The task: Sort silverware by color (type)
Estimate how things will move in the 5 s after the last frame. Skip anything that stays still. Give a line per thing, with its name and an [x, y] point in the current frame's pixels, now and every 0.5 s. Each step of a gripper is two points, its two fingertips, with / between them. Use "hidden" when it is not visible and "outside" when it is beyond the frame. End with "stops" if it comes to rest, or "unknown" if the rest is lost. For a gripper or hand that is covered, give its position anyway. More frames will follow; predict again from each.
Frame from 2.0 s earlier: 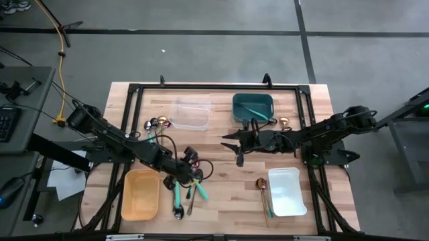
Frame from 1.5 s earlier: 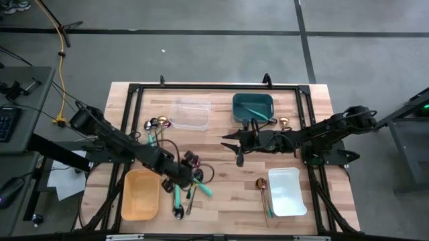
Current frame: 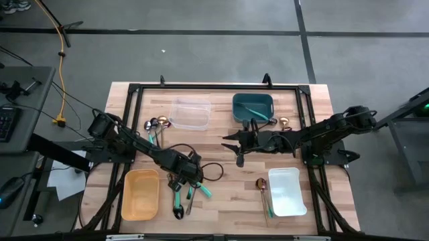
silver spoon with teal handle: [200, 186] [198, 185] [194, 179] [198, 154] [192, 135] [196, 133] [201, 135] [206, 136] [212, 135] [224, 131] [240, 111]
robot's left gripper: [192, 172]/[188, 177] [190, 173]/[189, 175] [188, 167]/[188, 167] [197, 150]/[197, 150] [195, 135]/[195, 135] [198, 134]/[198, 134] [202, 137]/[202, 137] [208, 140]/[208, 140] [208, 140]/[208, 140] [203, 135]/[204, 140] [184, 124]/[185, 129]
robot's right gripper: [221, 144]/[222, 138] [221, 144]/[222, 138] [221, 144]/[222, 138] [221, 145]/[222, 139] [220, 145]/[220, 139] [205, 137]/[207, 130] [199, 139]/[203, 126] [200, 141]/[202, 132] [202, 136]/[203, 135] [215, 128]/[216, 127] [239, 98]/[240, 97]

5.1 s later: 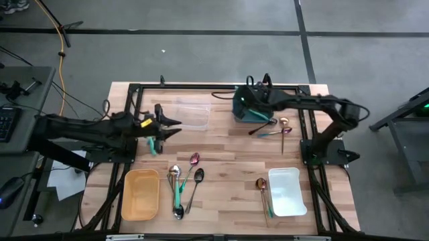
robot's left gripper: [182, 123]/[182, 129] [177, 122]/[178, 128] [178, 123]/[178, 128] [178, 123]/[178, 129] [178, 124]/[178, 129] [181, 125]/[181, 130] [171, 109]/[174, 113] [148, 126]/[153, 127] [149, 124]/[153, 125] [155, 123]/[159, 124] [154, 135]/[157, 135]
robot's right gripper: [242, 99]/[243, 98] [247, 106]/[248, 105] [247, 109]/[248, 107] [249, 105]/[252, 102] [219, 132]/[220, 127] [218, 136]/[219, 130] [218, 136]/[219, 130] [218, 136]/[219, 131] [218, 136]/[219, 131] [218, 132]/[219, 127] [218, 129]/[220, 124]

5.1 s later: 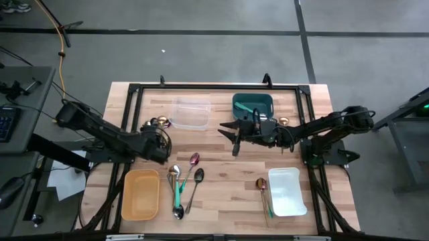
silver spoon with teal handle: [151, 138] [151, 138] [151, 138] [151, 138] [151, 138] [157, 140] [162, 142] [165, 143] hidden [168, 142] [168, 142]
black round spoon: [157, 136] [157, 136] [157, 136] [157, 136] [157, 136] [162, 138] [167, 140] stops
robot's left gripper: [154, 135]/[157, 135] [152, 137]/[154, 138] [149, 133]/[149, 133] [144, 132]/[144, 132] [147, 129]/[147, 129] [153, 135]/[153, 135] [164, 133]/[164, 133] [167, 143]/[167, 144] [172, 144]/[168, 150] [172, 145]/[167, 151] [171, 146]/[169, 148]

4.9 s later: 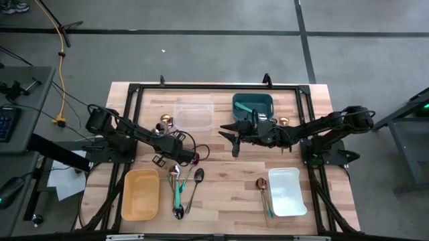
silver spoon with teal handle: [168, 142] hidden [180, 139] [188, 136] [195, 133] [196, 133] [198, 141] [200, 139] stops
robot's left gripper: [171, 146]/[169, 148] [172, 147]/[171, 149] [173, 139]/[173, 142] [192, 136]/[192, 139] [190, 132]/[190, 135] [193, 132]/[194, 135] [194, 138]/[194, 141] [195, 137]/[195, 140] [199, 138]/[199, 141] [199, 138]/[199, 141] [196, 132]/[197, 141]
robot's right gripper: [219, 132]/[220, 127] [219, 132]/[220, 127] [219, 132]/[220, 127] [218, 132]/[220, 127] [217, 138]/[217, 133] [208, 142]/[209, 131] [197, 144]/[199, 132] [196, 145]/[197, 136] [196, 145]/[197, 140] stops

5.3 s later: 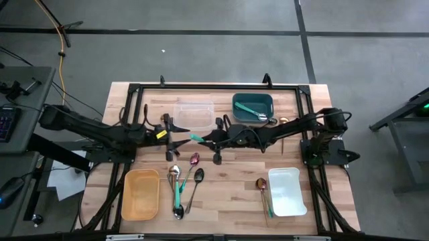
silver spoon with teal handle: [202, 141] [216, 134] [230, 127] [238, 121] [242, 117] [246, 114] [249, 111] stops
robot's left gripper: [190, 131]/[191, 139] [184, 130]/[185, 138] [182, 125]/[183, 133] [182, 124]/[183, 132] [181, 123]/[183, 131] [181, 123]/[183, 131] [181, 123]/[183, 131] [181, 123]/[183, 131] [182, 123]/[183, 131] [183, 133]/[182, 141] [183, 133]/[182, 141]
robot's right gripper: [198, 141]/[199, 139] [216, 130]/[217, 129] [230, 123]/[231, 122] [230, 123]/[231, 121] [241, 101]/[243, 99] [249, 109]/[250, 107] [250, 111]/[251, 109] [249, 111]/[252, 105] [220, 135]/[221, 127] [210, 141]/[211, 132] [211, 138]/[212, 129]

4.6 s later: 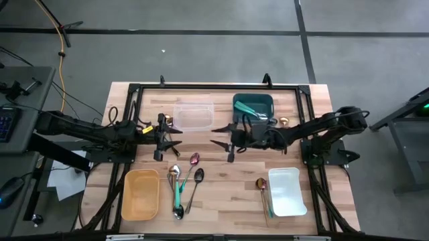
robot's left gripper: [183, 133]/[182, 141] [183, 133]/[182, 141] [188, 164]/[183, 172] [183, 183]/[177, 189] [184, 183]/[177, 187] [187, 181]/[181, 185] [181, 180]/[175, 183] [184, 181]/[177, 183] stops

